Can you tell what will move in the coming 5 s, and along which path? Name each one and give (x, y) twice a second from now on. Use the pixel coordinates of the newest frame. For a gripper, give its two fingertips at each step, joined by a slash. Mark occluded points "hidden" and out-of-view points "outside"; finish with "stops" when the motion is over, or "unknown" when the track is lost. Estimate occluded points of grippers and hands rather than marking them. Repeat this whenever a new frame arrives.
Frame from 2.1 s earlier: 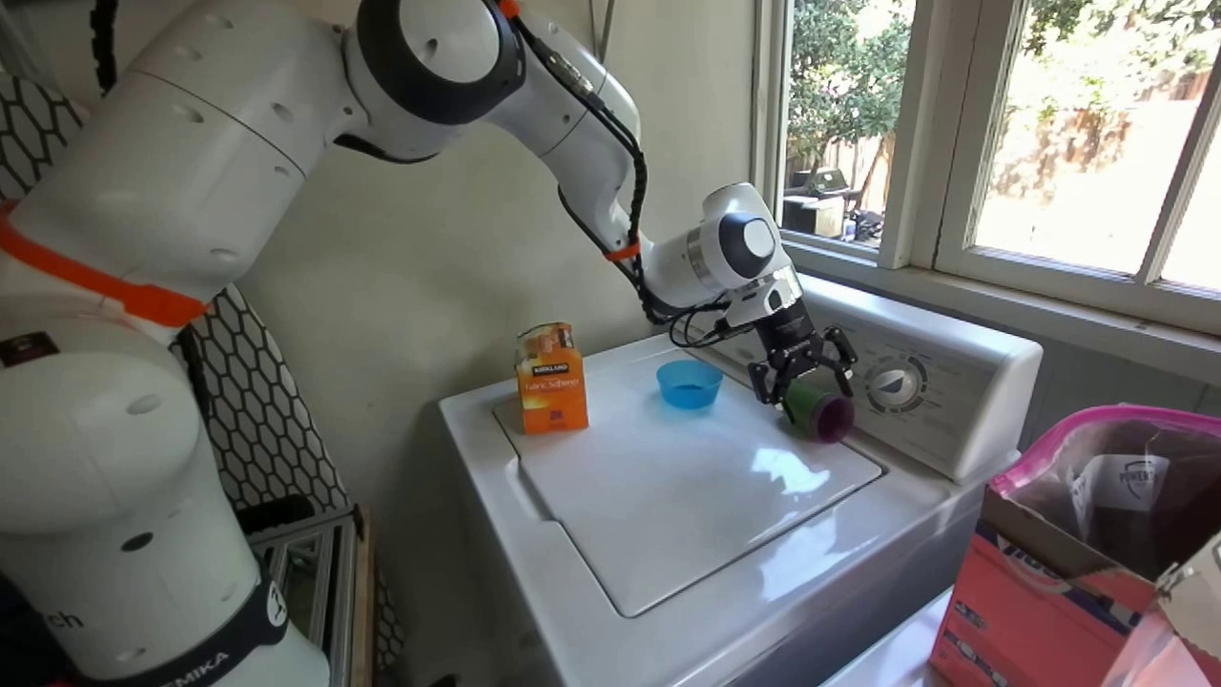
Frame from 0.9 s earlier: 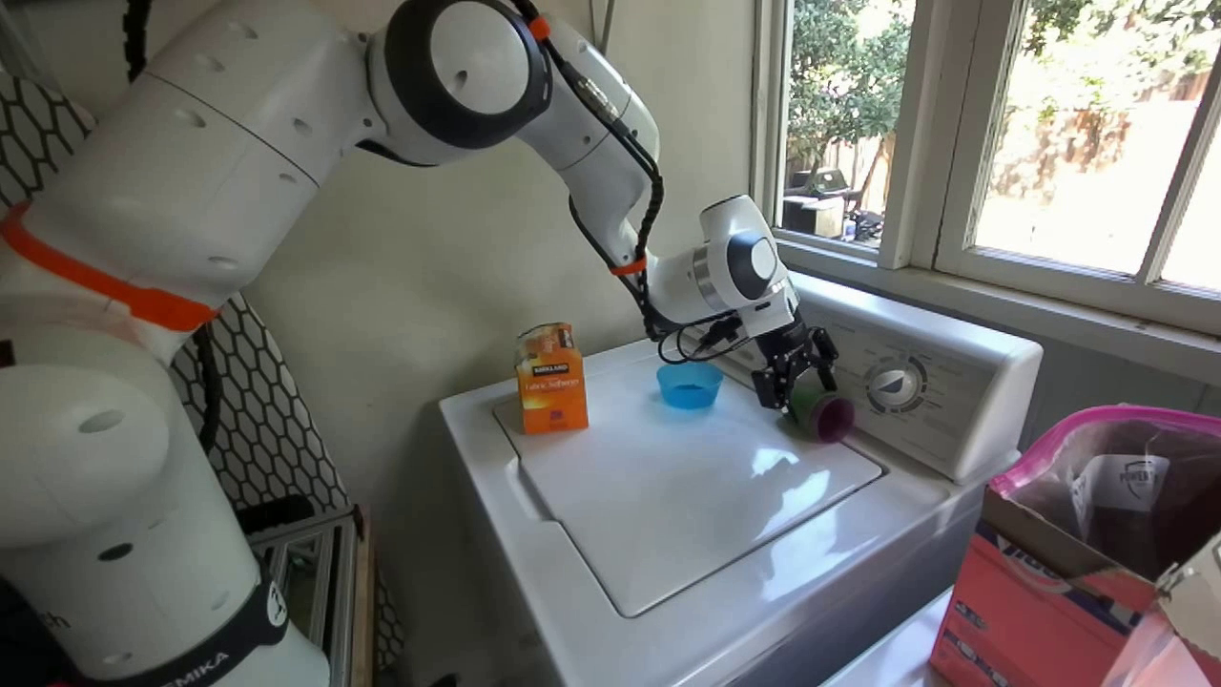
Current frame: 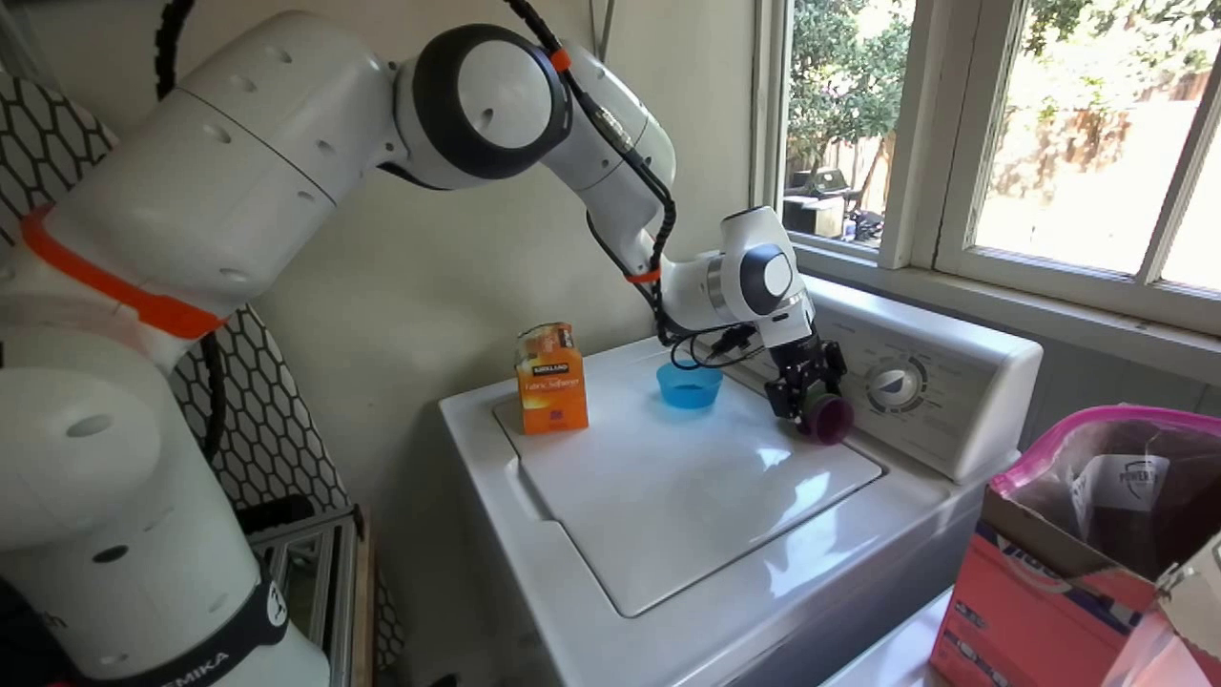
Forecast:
nested green and purple cups: (820, 410) (825, 421) (805, 433) (792, 433) (799, 437) (823, 435) (830, 439) (830, 440) (830, 440) (827, 438) (817, 428)
gripper: (807, 432)/(837, 407) (813, 441)/(845, 417) (787, 445)/(831, 432) (773, 442)/(819, 435) (780, 444)/(827, 438) (805, 443)/(850, 435) (812, 445)/(859, 439) (810, 439)/(855, 436) (812, 442)/(855, 440) (814, 441)/(857, 441) (805, 423)/(843, 428)

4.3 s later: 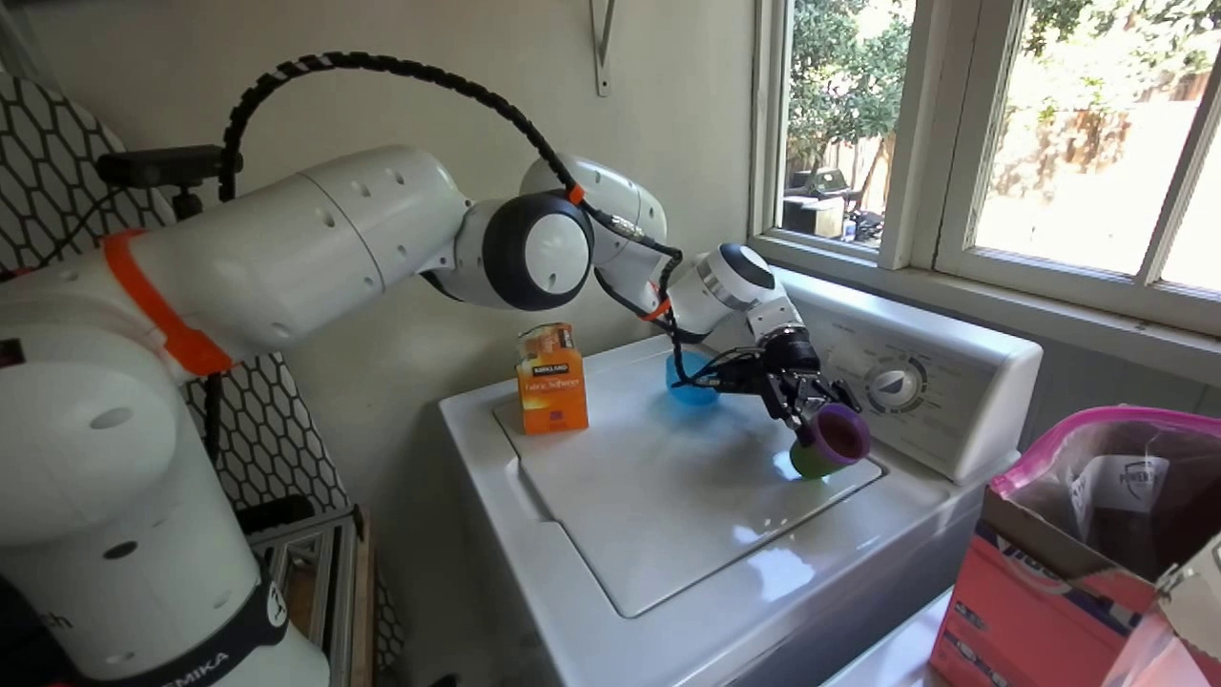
nested green and purple cups: (830, 441) (820, 431) (811, 422) (808, 418) (811, 418) (814, 421) (820, 428) (840, 446) (859, 462) stops
gripper: (814, 442)/(857, 442) (812, 432)/(852, 434) (797, 413)/(833, 419) (798, 411)/(835, 419) (799, 410)/(837, 419) (805, 414)/(839, 423) (814, 425)/(844, 430) (812, 423)/(844, 429) (810, 421)/(842, 428) (816, 414)/(847, 415) (815, 392)/(847, 388)

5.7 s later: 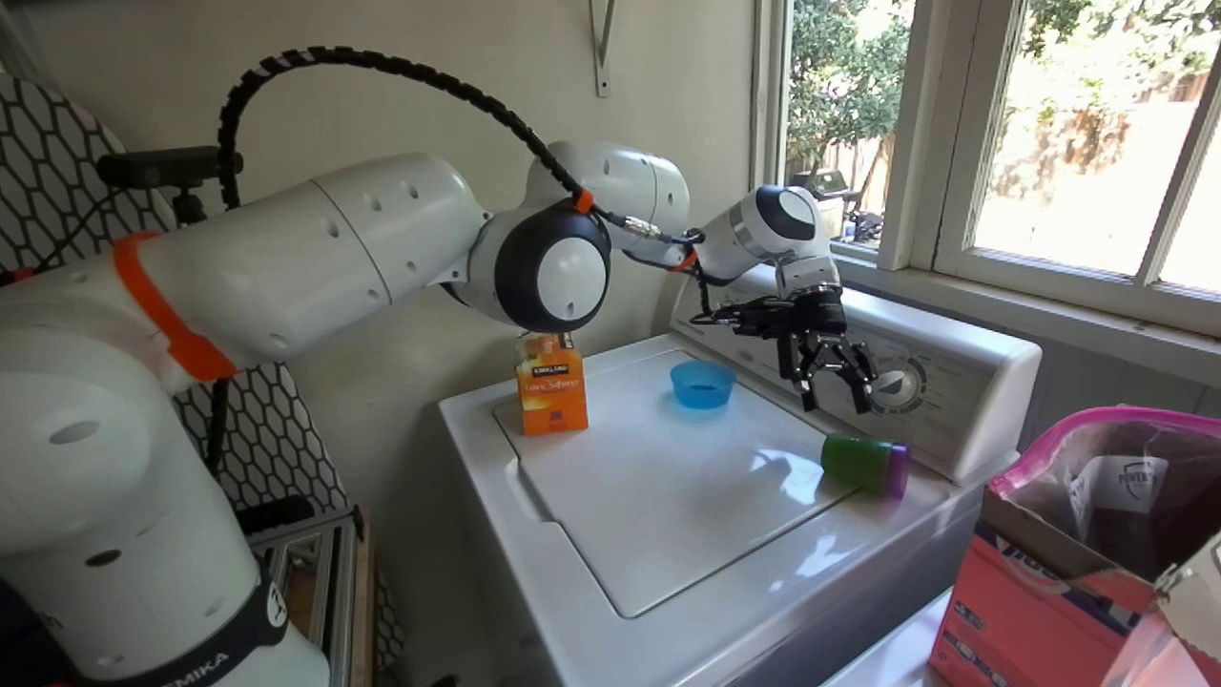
nested green and purple cups: (864, 466) (864, 466) (864, 466) (864, 466) (864, 466) (864, 466) (864, 466) (862, 463) (853, 459) (843, 451) (856, 444)
gripper: (817, 410)/(866, 411) (823, 425)/(880, 432) (853, 437)/(924, 452) (847, 438)/(920, 458) (833, 430)/(901, 459) (831, 420)/(892, 462) (866, 418)/(925, 467) (854, 415)/(906, 467) (836, 414)/(880, 467) (835, 428)/(854, 452) (847, 425)/(850, 429)

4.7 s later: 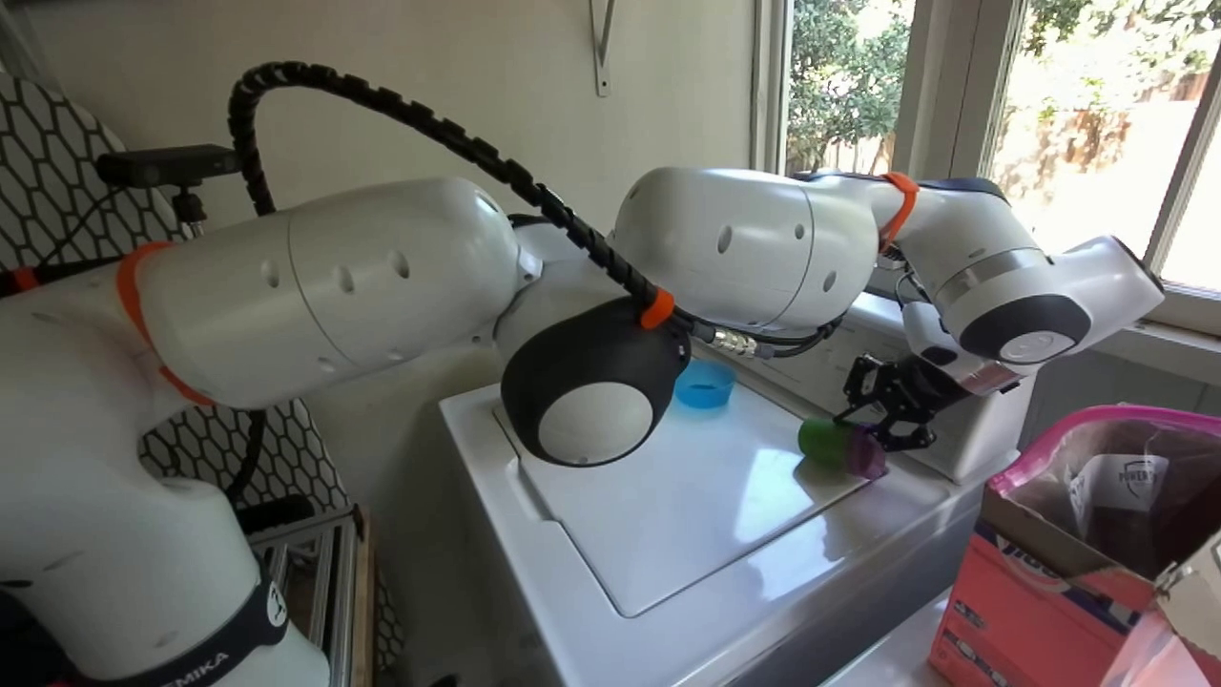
nested green and purple cups: (841, 448) (863, 441) (839, 426) (850, 431) (843, 430) (838, 424) (839, 415) (832, 415) (822, 416) stops
gripper: (837, 426)/(848, 442) (849, 423)/(852, 427) (806, 404)/(810, 407) (840, 420)/(845, 423) (816, 413)/(820, 415) (817, 410)/(821, 412) (820, 402)/(824, 403) (810, 405)/(814, 406) (793, 403)/(820, 408) (783, 388)/(841, 396) (793, 356)/(854, 360)

